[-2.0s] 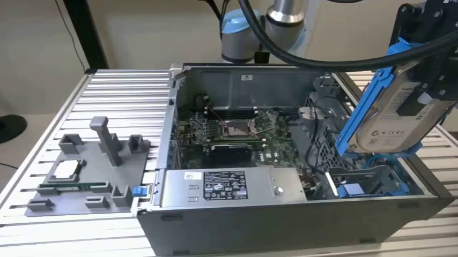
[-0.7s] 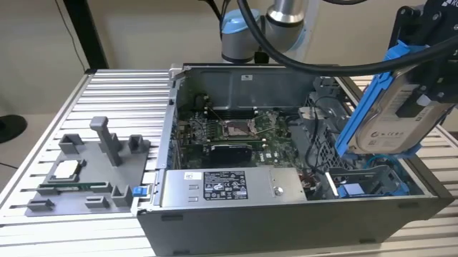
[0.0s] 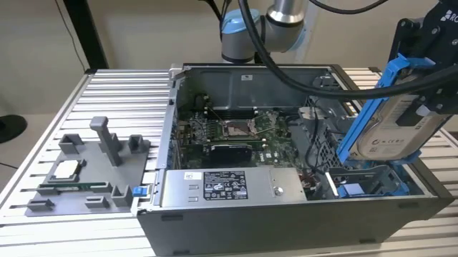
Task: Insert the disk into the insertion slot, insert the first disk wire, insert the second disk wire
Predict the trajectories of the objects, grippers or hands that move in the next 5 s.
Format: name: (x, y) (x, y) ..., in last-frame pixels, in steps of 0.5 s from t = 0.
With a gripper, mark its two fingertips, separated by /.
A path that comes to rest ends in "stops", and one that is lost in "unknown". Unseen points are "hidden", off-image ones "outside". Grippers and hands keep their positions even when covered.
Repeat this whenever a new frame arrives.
hard disk in blue caddy: (404, 113) (405, 116) (404, 119) (403, 125) (399, 131) (395, 137) (392, 142) (388, 146) (385, 150) (381, 155) (381, 156)
gripper: (399, 117)/(399, 117) (400, 120)/(400, 120) (396, 121)/(396, 121) (397, 126)/(397, 126) (395, 131)/(395, 131) (391, 136)/(391, 136) (388, 141)/(388, 141) (385, 145)/(385, 145) (382, 149)/(382, 149) (379, 153)/(379, 153) (377, 155)/(377, 155)

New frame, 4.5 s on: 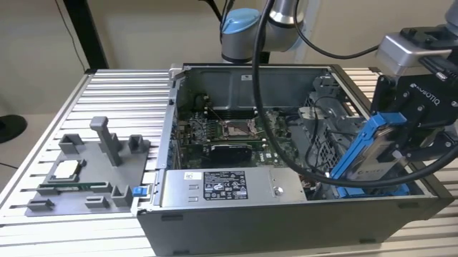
hard disk in blue caddy: (381, 155) (381, 156) (380, 158) (379, 159) (378, 161) (378, 163) (377, 165) (377, 167) (376, 167) (374, 165) (372, 162)
gripper: (379, 153)/(379, 153) (377, 155)/(377, 155) (377, 155)/(377, 155) (377, 155)/(377, 155) (375, 158)/(375, 158) (369, 148)/(384, 168) (364, 133)/(397, 178) (364, 132)/(397, 177) (368, 143)/(386, 167) (374, 156)/(374, 156) (373, 153)/(373, 153)

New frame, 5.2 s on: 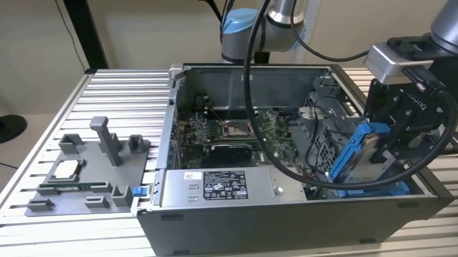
hard disk in blue caddy: (371, 161) (370, 161) (369, 161) (370, 160) (370, 160) (369, 159) (365, 167) (359, 176) (354, 186) (351, 191) (351, 191)
gripper: (371, 152)/(371, 152) (369, 153)/(369, 153) (369, 152)/(369, 152) (370, 150)/(370, 150) (370, 150)/(370, 150) (360, 125)/(390, 169) (360, 126)/(391, 170) (363, 123)/(394, 167) (362, 117)/(393, 161) (355, 113)/(383, 154) (360, 136)/(360, 136)

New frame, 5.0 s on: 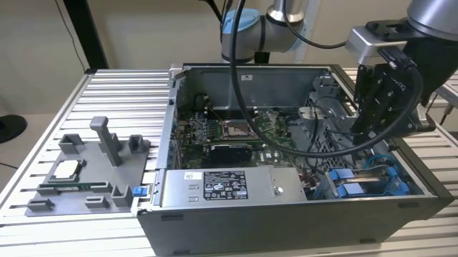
gripper: (360, 136)/(360, 136) (363, 136)/(363, 136) (366, 141)/(366, 141) (371, 150)/(371, 150) (377, 157)/(377, 157) (383, 161)/(383, 161) (382, 161)/(382, 161) (384, 161)/(384, 161) (382, 163)/(382, 163) stops

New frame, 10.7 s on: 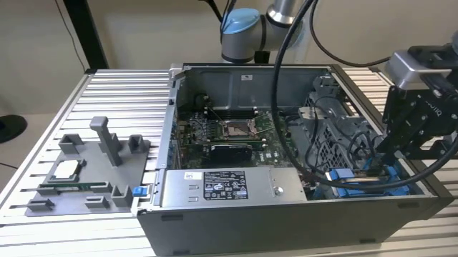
gripper: (377, 130)/(404, 173) (381, 123)/(410, 167) (388, 122)/(418, 165) (388, 120)/(418, 164) (388, 120)/(419, 164) (388, 121)/(419, 164) (389, 120)/(420, 164) (390, 119)/(421, 163) (388, 119)/(419, 162) (387, 119)/(417, 162) (395, 142)/(395, 142)

